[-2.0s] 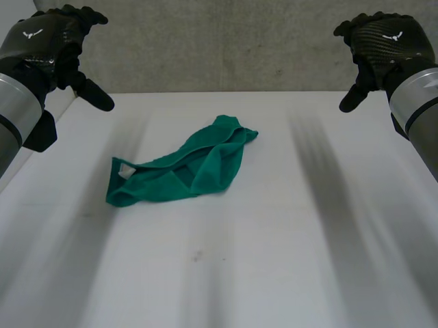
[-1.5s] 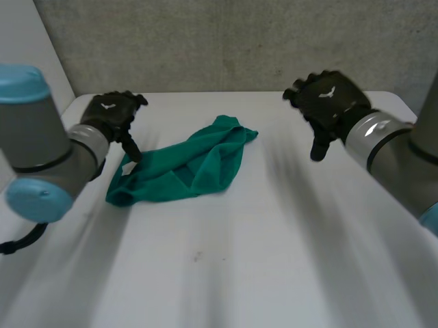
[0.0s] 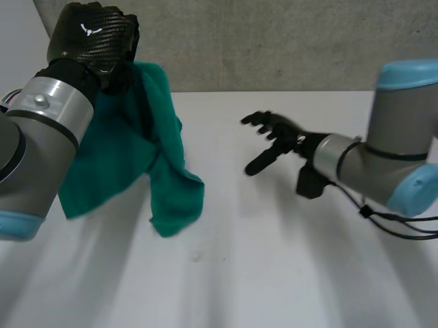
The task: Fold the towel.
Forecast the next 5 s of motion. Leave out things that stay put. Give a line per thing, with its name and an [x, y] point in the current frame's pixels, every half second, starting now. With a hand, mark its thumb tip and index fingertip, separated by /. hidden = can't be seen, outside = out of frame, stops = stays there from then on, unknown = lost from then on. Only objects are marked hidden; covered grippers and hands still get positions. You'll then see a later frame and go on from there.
green towel: [131, 146] [164, 141] [209, 182] [214, 211] [214, 215] [217, 214] [220, 214] [212, 204] [195, 173] [185, 149] [190, 156]
left robot hand: [123, 85]/[133, 61] [115, 73]/[121, 51] [157, 197]/[170, 163] [166, 216]/[180, 169] [169, 215]/[181, 178] [172, 222]/[183, 197] [169, 236]/[181, 214] [154, 195]/[166, 172] [126, 108]/[137, 83] [115, 54]/[124, 28] [104, 64]/[110, 41]
right robot hand: [248, 172]/[242, 122] [258, 115]/[248, 90] [278, 151]/[264, 130] [285, 200]/[265, 175] [290, 213]/[269, 187] [294, 216]/[274, 190] [297, 217]/[278, 190] [304, 214]/[290, 181] [297, 224]/[285, 168] [279, 208]/[269, 165] [291, 181]/[283, 155]

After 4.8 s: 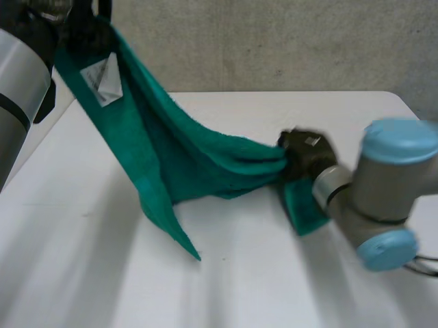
green towel: [181, 153] [203, 159] [226, 166] [243, 171] [241, 172] [240, 172] [240, 172] [239, 171] [237, 167] [235, 148] [234, 120]
left robot hand: [100, 48]/[107, 24] [109, 88]/[115, 67] [119, 129]/[123, 109] [124, 161]/[127, 143] [112, 158]/[113, 140] [102, 155]/[102, 138] [103, 157]/[103, 140] [103, 158]/[103, 141] [100, 160]/[101, 142] [92, 133]/[94, 114] [84, 88]/[86, 67]
right robot hand: [287, 176]/[281, 152] [295, 188]/[286, 160] [304, 199]/[291, 169] [313, 211]/[297, 178] [328, 227]/[310, 189] [340, 239]/[320, 199] [338, 234]/[323, 204] [338, 225]/[324, 200] [358, 199]/[344, 179] [384, 143]/[370, 124] [406, 76]/[392, 56]

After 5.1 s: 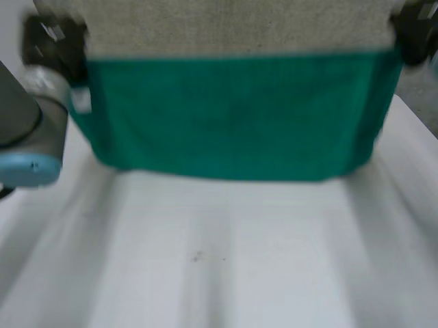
green towel: [234, 115] [226, 110] [231, 184] [238, 190] [240, 182] [239, 186] [239, 190] [238, 194] [236, 196] [231, 195] [218, 199]
left robot hand: [82, 79]/[85, 58] [85, 117]/[90, 98] [96, 206]/[109, 180] [111, 178]/[122, 157] [127, 160]/[136, 125] [126, 171]/[138, 115] [125, 173]/[134, 113] [124, 174]/[131, 110] [124, 176]/[131, 111] [127, 179]/[135, 113] [171, 173]/[178, 106]
right robot hand: [411, 63]/[397, 42] [382, 111]/[367, 97] [375, 210]/[350, 188] [367, 186]/[346, 165] [352, 179]/[336, 147] [333, 204]/[311, 160] [279, 212]/[251, 173] [225, 220]/[190, 186] [241, 211]/[210, 181] [303, 191]/[283, 164] [259, 190]/[240, 143]

